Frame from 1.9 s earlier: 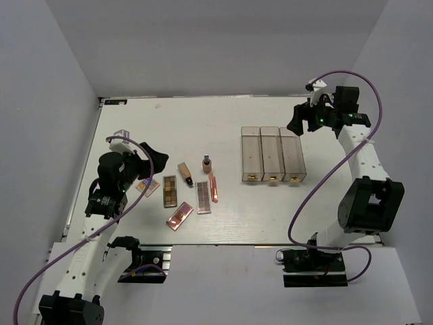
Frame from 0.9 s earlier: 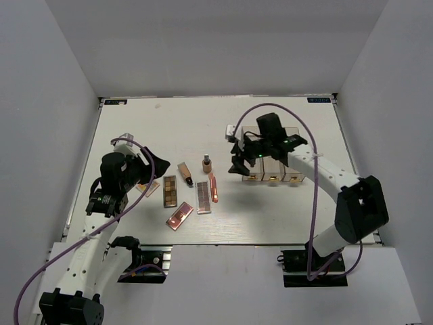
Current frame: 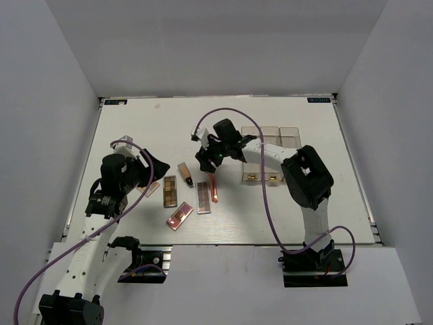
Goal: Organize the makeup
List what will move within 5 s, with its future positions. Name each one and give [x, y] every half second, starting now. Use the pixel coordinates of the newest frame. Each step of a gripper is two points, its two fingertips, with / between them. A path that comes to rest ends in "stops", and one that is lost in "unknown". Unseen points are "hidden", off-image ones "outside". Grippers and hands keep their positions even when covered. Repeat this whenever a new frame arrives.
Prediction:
small foundation bottle: [207, 164] [206, 162] [228, 134] [247, 127] [252, 141] [252, 144] [252, 144] [252, 144] [252, 144] [252, 144] hidden
beige tube with black cap: [185, 174] [185, 174] [185, 174] [185, 174] [185, 174] [185, 174] [185, 174] [189, 168] [225, 152] [245, 156] [251, 159]
robot's left gripper: [155, 171]/[168, 165] [156, 170]/[169, 164] [161, 174]/[173, 167] [167, 168]/[180, 160] [173, 169]/[188, 162] [179, 170]/[194, 164] [180, 178]/[193, 174] [185, 174]/[192, 172] [232, 150]/[240, 149] [245, 159]/[253, 159] [246, 156]/[258, 155]
robot's right gripper: [201, 169]/[206, 157] [202, 165]/[205, 158] [211, 136]/[215, 129] [251, 131]/[257, 126] [249, 141]/[254, 136] [246, 142]/[256, 132] [255, 124]/[267, 114] [258, 129]/[270, 120] [265, 125]/[274, 118] [269, 124]/[278, 118] [269, 127]/[279, 121]

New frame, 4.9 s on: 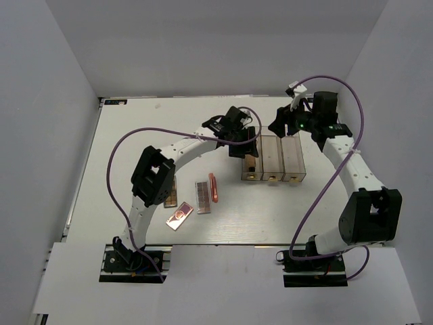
golden brown eyeshadow palette: [170, 192] [170, 192] [170, 192] [170, 192] [170, 192] [170, 192] [170, 192] [176, 185] [203, 157] [245, 143] [274, 145]
robot's left gripper: [245, 157]/[258, 156] [248, 148]/[252, 147] [196, 169]/[203, 167] [169, 184]/[184, 176] [161, 200]/[178, 191] [158, 197]/[177, 190] [161, 190]/[179, 186] [168, 188]/[180, 185] [196, 152]/[207, 149] [247, 138]/[257, 136] [273, 143]/[282, 141]
robot's right gripper: [269, 127]/[279, 120] [265, 132]/[273, 125] [242, 155]/[245, 149] [219, 181]/[223, 177] [215, 183]/[223, 176] [218, 172]/[229, 164] [223, 166]/[235, 158] [229, 159]/[241, 151] [243, 132]/[243, 132] [278, 109]/[278, 109] [299, 108]/[299, 108]

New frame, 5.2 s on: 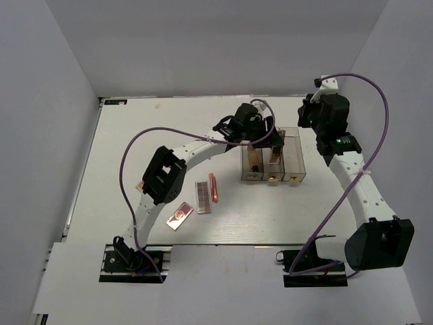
golden brown eyeshadow palette: [277, 147] [274, 145] [275, 149] [269, 156] stops
robot's left gripper: [273, 145]/[283, 143] [270, 142]/[281, 140] [269, 142]/[281, 140] [272, 140]/[281, 139] [251, 138]/[254, 138] [172, 171]/[188, 163] [147, 191]/[162, 178] [147, 193]/[162, 180] stops
robot's right gripper: [300, 109]/[300, 109] [300, 111]/[300, 111] [298, 113]/[298, 113] [295, 112]/[296, 112] [266, 133]/[270, 126] [226, 174]/[228, 168] [201, 197]/[210, 187] [192, 196]/[206, 188] [194, 194]/[209, 185] stops

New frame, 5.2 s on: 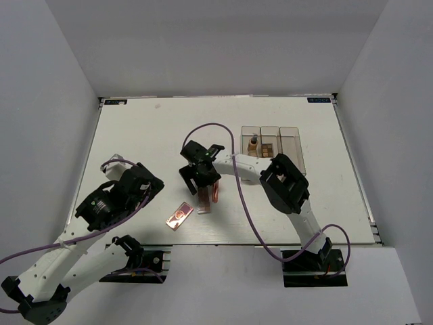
long mauve eyeshadow palette: [203, 198] [201, 200] [200, 200] [201, 192] [216, 168] [252, 144] [269, 146] [269, 152] stops
robot's left gripper: [146, 195]/[161, 181] [147, 195]/[161, 181] [146, 196]/[160, 182] [146, 196]/[160, 182] [149, 201]/[163, 187] [157, 200]/[173, 188] [161, 197]/[177, 187] [161, 197]/[178, 187] [157, 193]/[175, 183] [142, 189]/[161, 179] [141, 192]/[159, 182]
robot's right gripper: [194, 194]/[209, 185] [191, 197]/[205, 186] [191, 197]/[201, 188] [188, 196]/[197, 188] [202, 158]/[211, 151] [248, 138]/[259, 133] [267, 136]/[279, 134] [264, 138]/[281, 134] [269, 129]/[273, 128] [252, 137]/[264, 128] [251, 141]/[262, 132]

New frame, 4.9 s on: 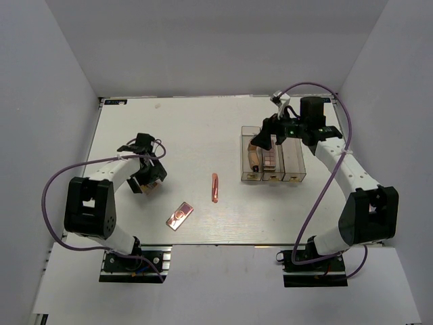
square multicolor eyeshadow palette: [147, 186] [147, 186] [147, 184] [160, 171] [204, 145] [254, 139] [273, 148] [273, 154] [274, 160] [272, 166] [272, 168]
robot's left gripper: [142, 191]/[160, 181] [141, 194]/[158, 184] [141, 191]/[157, 183] [152, 183]/[167, 175] [198, 147]/[211, 142] [254, 144]/[266, 141] [271, 152]/[284, 150] [268, 158]/[282, 156] [267, 158]/[282, 156] [268, 157]/[284, 154] [265, 141]/[266, 141]
robot's right gripper: [251, 141]/[262, 131] [251, 141]/[261, 132] [251, 143]/[262, 133] [251, 143]/[262, 133] [258, 133]/[270, 126] [290, 121]/[304, 120] [298, 123]/[312, 123] [300, 123]/[314, 124] [299, 124]/[313, 125] [298, 124]/[312, 125] [278, 136]/[286, 128]

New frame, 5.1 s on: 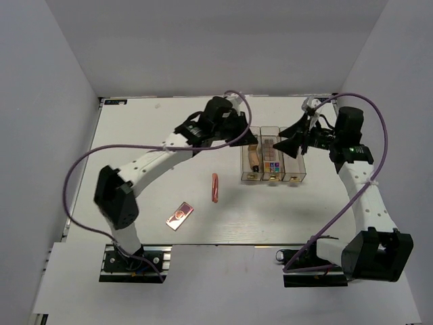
shiny pink blush compact: [179, 216] [179, 216] [179, 216] [179, 216] [184, 214] [198, 210] [215, 180] [251, 147] [270, 136] [271, 142] [268, 147]
robot's left gripper: [255, 141]/[257, 141] [178, 163]/[197, 155] [140, 191]/[157, 175] [133, 197]/[150, 181] [133, 200]/[149, 183] [135, 201]/[151, 184] [140, 198]/[156, 181] [153, 192]/[170, 178] [161, 190]/[179, 177] [174, 187]/[193, 177] [196, 176]/[212, 172]
robot's right gripper: [272, 144]/[278, 134] [242, 195]/[234, 176] [210, 216]/[196, 200] [190, 216]/[176, 202] [187, 217]/[179, 210] [204, 213]/[197, 205] [217, 185]/[215, 174] [257, 149]/[263, 141] [271, 144]/[280, 140] [268, 145]/[279, 142] [272, 143]/[273, 143]

